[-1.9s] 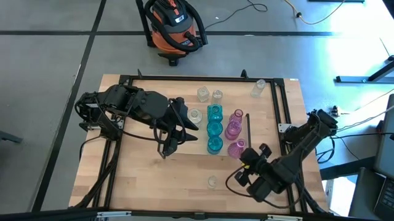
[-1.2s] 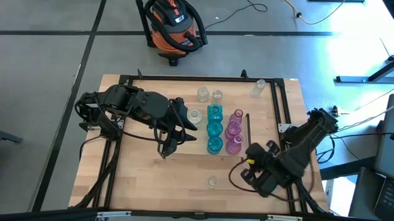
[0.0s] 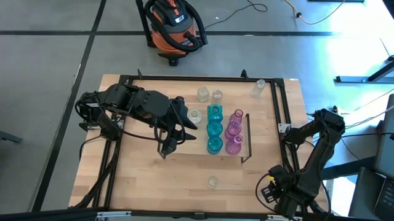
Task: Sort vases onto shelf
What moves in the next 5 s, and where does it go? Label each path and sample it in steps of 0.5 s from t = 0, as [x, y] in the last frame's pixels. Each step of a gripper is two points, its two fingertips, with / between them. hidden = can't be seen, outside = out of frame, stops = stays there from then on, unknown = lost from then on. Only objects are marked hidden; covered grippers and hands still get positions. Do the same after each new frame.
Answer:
clear rounded glass vase: hidden hidden [247, 198] [228, 175] [205, 146] [195, 130] [193, 124] [192, 121] [192, 118] [178, 111] [175, 123]
robot's left gripper: [197, 130]/[196, 138] [197, 129]/[196, 138] [197, 128]/[197, 137] [191, 131]/[190, 140] [195, 125]/[193, 136] [200, 120]/[199, 133] [200, 115]/[201, 125] [199, 115]/[200, 122] [193, 116]/[194, 122] [183, 110]/[185, 116] [181, 121]/[183, 126]
robot's right gripper: [273, 189]/[280, 186] [267, 191]/[273, 188] [262, 191]/[262, 191] [237, 171]/[237, 171] [213, 135]/[213, 135] [200, 125]/[200, 125] [197, 121]/[197, 121] [195, 119]/[196, 119] [194, 118]/[198, 114] [212, 114]/[216, 110] [221, 117]/[224, 112]

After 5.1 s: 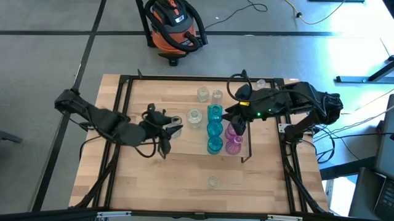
clear rounded glass vase: [175, 127] [185, 135] [190, 134] [194, 133] stops
robot's left gripper: [180, 120]/[183, 125] [188, 128]/[189, 133] [197, 128]/[199, 133] [198, 126]/[200, 132] [199, 126]/[201, 133] [200, 123]/[202, 130] [196, 114]/[197, 121] [166, 94]/[165, 102] [145, 75]/[144, 83] [140, 71]/[140, 79] [140, 68]/[141, 75]
robot's right gripper: [222, 117]/[225, 112] [235, 117]/[239, 112] [246, 113]/[249, 108] [247, 112]/[250, 107] [246, 111]/[249, 106] [245, 112]/[249, 107] [247, 114]/[250, 109] [251, 86]/[257, 82] [259, 80]/[265, 78] [264, 77]/[270, 77] [261, 78]/[267, 79]

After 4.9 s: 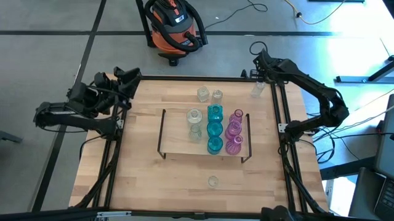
tall clear glass vase: [258, 88] [258, 88] [258, 88] [257, 89] [256, 92] [249, 86] [231, 82] [212, 106] [204, 138] [199, 152] [197, 151]
robot's left gripper: [140, 69]/[141, 76] [141, 67]/[142, 73] [142, 66]/[143, 73] [142, 66]/[143, 73] [142, 66]/[143, 73] [147, 66]/[148, 72] [152, 68]/[153, 73] [153, 70]/[153, 74] [154, 73]/[154, 77] [157, 78]/[156, 83] [161, 87]/[160, 92]
robot's right gripper: [263, 78]/[269, 79] [259, 77]/[267, 78] [257, 82]/[265, 83] [257, 84]/[261, 84] [257, 86]/[261, 86] [256, 81]/[260, 80] [241, 70]/[245, 67] [211, 101]/[212, 96] [210, 130]/[209, 124] [199, 150]/[196, 145] [195, 150]/[193, 145]

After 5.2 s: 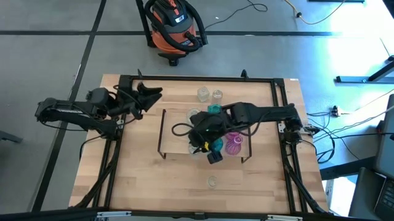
robot's left gripper: [163, 89]/[162, 95] [163, 90]/[163, 95] [163, 89]/[163, 94] [163, 89]/[163, 94] [163, 88]/[162, 93] [163, 88]/[162, 93] [163, 88]/[162, 93] [166, 88]/[166, 93] [165, 77]/[165, 82] stops
robot's right gripper: [193, 151]/[192, 146] [191, 149]/[189, 144] [192, 147]/[190, 141] [191, 143]/[190, 135] [192, 147]/[190, 138] [191, 149]/[188, 137] [180, 139]/[180, 125] [185, 82]/[191, 72] [192, 76]/[199, 70] [196, 86]/[204, 80] [198, 92]/[206, 87]

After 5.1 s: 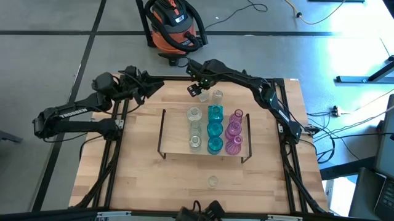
clear square glass vase: [203, 94] [202, 94] [199, 95] [187, 98] [177, 112] [176, 118] stops
robot's left gripper: [165, 78]/[164, 83] [166, 80]/[164, 84] [166, 80]/[164, 84] [166, 80]/[165, 85] [166, 80]/[165, 84] [166, 80]/[165, 84] [166, 80]/[165, 84] [168, 98]/[165, 101] [168, 129]/[168, 129] [177, 128]/[177, 128] [176, 124]/[176, 124]
robot's right gripper: [198, 91]/[206, 87] [201, 92]/[206, 89] [200, 94]/[202, 93] [187, 95]/[188, 93] [180, 112]/[180, 109] [179, 114]/[180, 108] [176, 113]/[176, 109] [173, 109]/[173, 106] [187, 79]/[188, 79] [195, 74]/[195, 74] [195, 75]/[195, 74]

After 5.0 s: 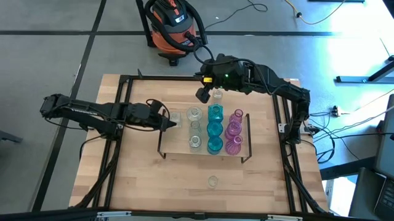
robot's left gripper: [176, 124]/[176, 124] [178, 122]/[178, 122] [176, 116]/[176, 116] [166, 123]/[166, 123] [188, 153]/[188, 153] [186, 170]/[186, 170] [168, 200]/[168, 200] [166, 197]/[166, 197] [161, 202]/[161, 202] stops
robot's right gripper: [195, 75]/[195, 74] [195, 75]/[195, 74] [209, 68]/[209, 68] [222, 88]/[222, 88] [247, 104]/[247, 104] [274, 141]/[274, 141] [245, 190]/[245, 190] [221, 202]/[221, 197] [212, 194]/[217, 180] [209, 181]/[214, 169] [205, 177]/[207, 169]

